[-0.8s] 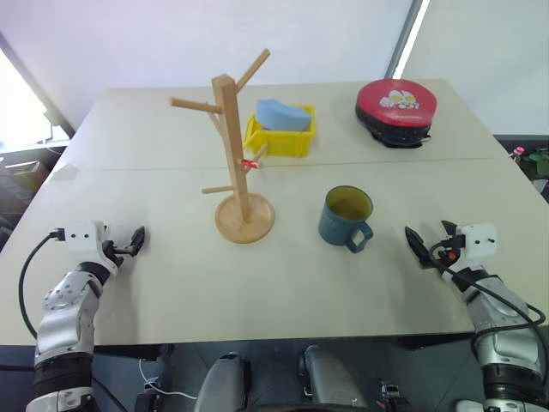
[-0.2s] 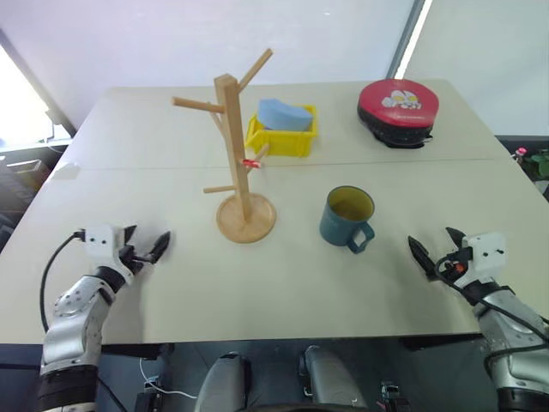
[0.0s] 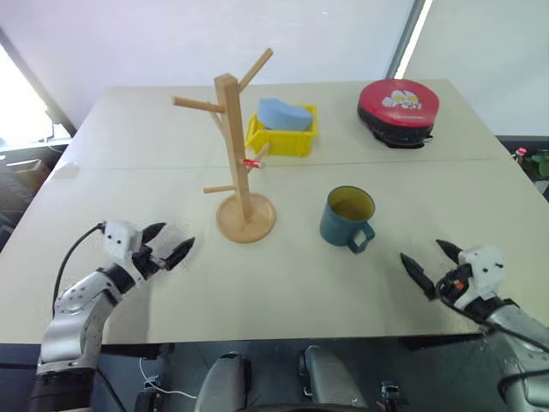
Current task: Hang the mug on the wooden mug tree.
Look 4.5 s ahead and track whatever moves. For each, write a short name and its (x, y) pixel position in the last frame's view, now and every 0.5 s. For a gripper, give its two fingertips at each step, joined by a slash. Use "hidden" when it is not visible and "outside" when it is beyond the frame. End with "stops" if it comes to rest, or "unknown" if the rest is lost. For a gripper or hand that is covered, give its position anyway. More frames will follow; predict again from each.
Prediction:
teal mug with yellow interior: (347, 218) (347, 218) (347, 218) (349, 228) (323, 236) (284, 214) (261, 197) (251, 194) (247, 196) (246, 196)
left gripper: (195, 238)/(166, 223) (267, 279)/(251, 243) (293, 276)/(275, 236) (291, 273)/(274, 234) (268, 261)/(248, 226) (235, 241)/(212, 211) (217, 223)/(193, 192) (215, 212)/(190, 181) (215, 205)/(190, 173) (215, 202)/(190, 169)
right gripper: (400, 252)/(436, 239) (351, 259)/(385, 245) (349, 239)/(392, 233) (362, 235)/(382, 230) (339, 222)/(346, 215) (299, 185)/(302, 177) (275, 165)/(278, 157) (265, 162)/(269, 154) (263, 169)/(271, 151) (266, 180)/(279, 144)

